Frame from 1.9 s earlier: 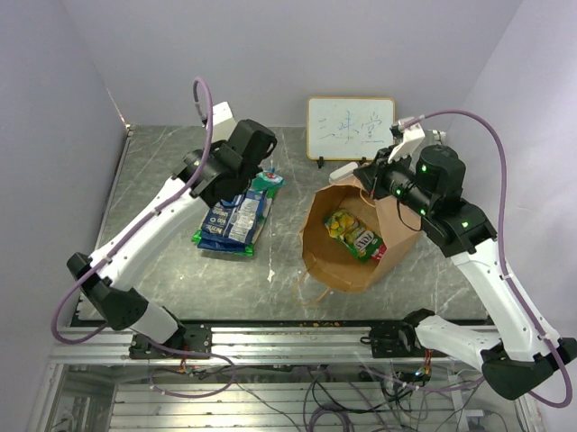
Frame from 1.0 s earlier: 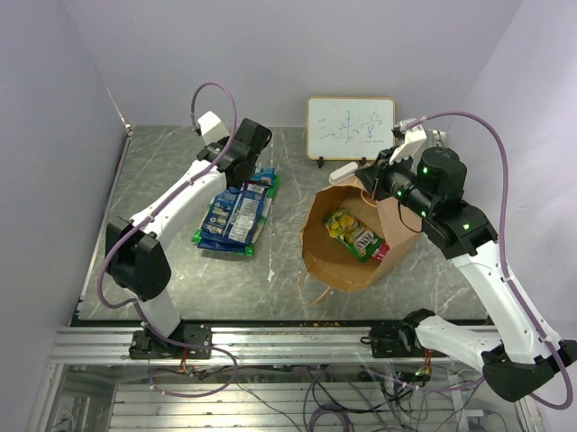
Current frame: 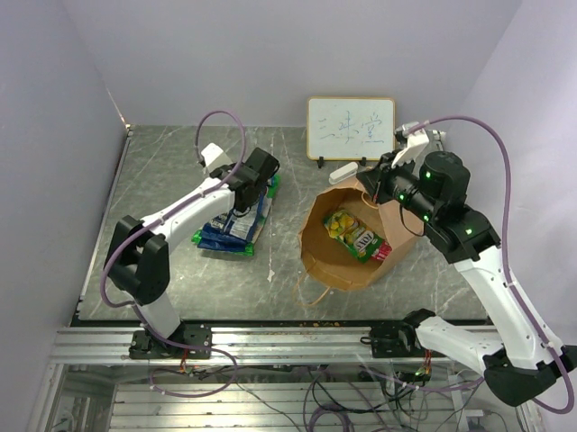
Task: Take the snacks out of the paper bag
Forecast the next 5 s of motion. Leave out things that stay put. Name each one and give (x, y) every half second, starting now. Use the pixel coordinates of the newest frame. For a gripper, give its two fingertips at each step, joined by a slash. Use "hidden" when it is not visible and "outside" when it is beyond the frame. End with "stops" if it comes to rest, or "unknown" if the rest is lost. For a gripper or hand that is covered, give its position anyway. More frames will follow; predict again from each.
robot's left gripper: (234, 191)/(234, 191) (236, 214)/(238, 213) (244, 227)/(259, 211) (240, 203)/(261, 188) (232, 208)/(250, 194) (233, 205)/(251, 189) (275, 216)/(295, 213) (337, 239)/(350, 257) (345, 238)/(349, 260) (346, 233)/(349, 254) (356, 225)/(360, 248)

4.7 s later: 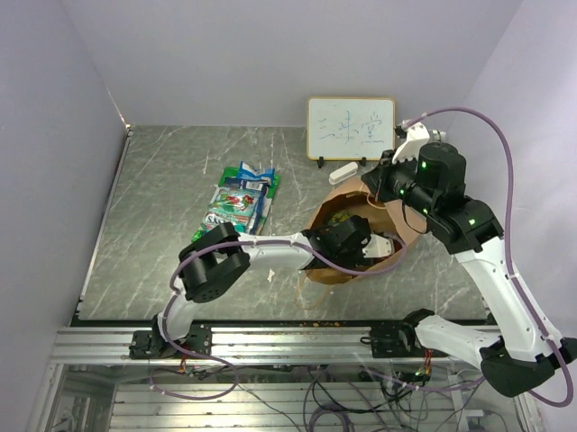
brown paper bag: (364, 229) (362, 222) (362, 219) (367, 224) (370, 227) (377, 214) stops
green and yellow Fox's candy packet: (353, 233) (352, 227) (352, 224) (348, 249) (344, 275) hidden (349, 254) (348, 253) (348, 253) (348, 250) (346, 245)
robot's left gripper: (350, 230)/(354, 255) (355, 228)/(357, 236) (356, 223)/(356, 223) (363, 243)/(363, 243) (360, 236)/(360, 236) (346, 232)/(352, 240) (316, 251)/(338, 260) (323, 266)/(343, 266) (325, 261)/(339, 258) (335, 257)/(335, 257) (339, 246)/(339, 246)
robot's right gripper: (363, 176)/(364, 176) (364, 176)/(365, 176) (365, 184)/(366, 184) (369, 188)/(370, 188) (370, 185)/(371, 185) (370, 185)/(371, 185) (360, 195)/(361, 195) (356, 195)/(357, 195) (356, 195)/(357, 195) (359, 191)/(360, 191) (364, 181)/(365, 181)

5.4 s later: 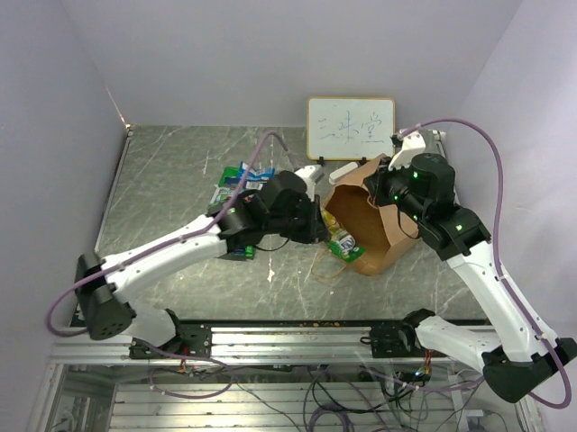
brown paper bag: (371, 216) (370, 217) (369, 217) (369, 218) (370, 218) (368, 218) (356, 222) (347, 214) (351, 192) (352, 183) (353, 182)
green and yellow Fox's candy packet: (338, 235) (269, 211) (236, 194) (237, 191) (241, 195) stops
small red snack packet: hidden hidden hidden (390, 228) (390, 228) (387, 230) (370, 240) hidden hidden hidden hidden
robot's left gripper: (329, 236)/(329, 236) (257, 207)/(257, 207) (230, 181)/(230, 181) (239, 186)/(239, 186) (239, 203)/(239, 203) (238, 210)/(240, 209) (225, 222)/(245, 208) (213, 207)/(238, 192) (201, 209)/(227, 194) (194, 205)/(220, 190) (186, 175)/(217, 165)
robot's right gripper: (365, 179)/(366, 179) (366, 179)/(366, 179) (361, 178)/(362, 178) (363, 172)/(364, 172) (363, 173)/(364, 173) (362, 175)/(363, 174) (359, 165)/(360, 165) (366, 156)/(367, 156) (382, 145)/(383, 145) (383, 141)/(403, 141) (389, 145)/(429, 143)

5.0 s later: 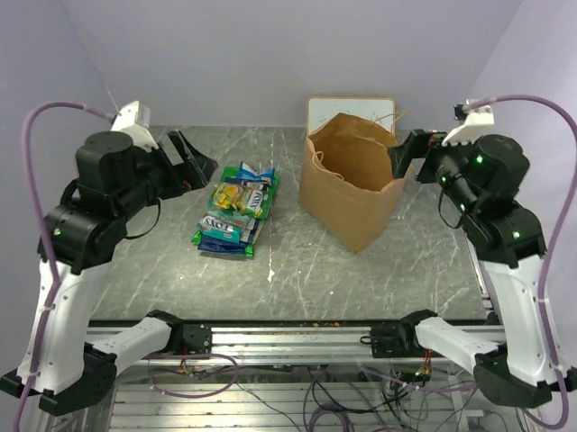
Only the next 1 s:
robot's left gripper: (183, 171)/(215, 163) (122, 159)/(158, 154) (138, 148)/(173, 140)
robot's right gripper: (390, 147)/(430, 145) (423, 157)/(462, 163) (420, 160)/(458, 172)

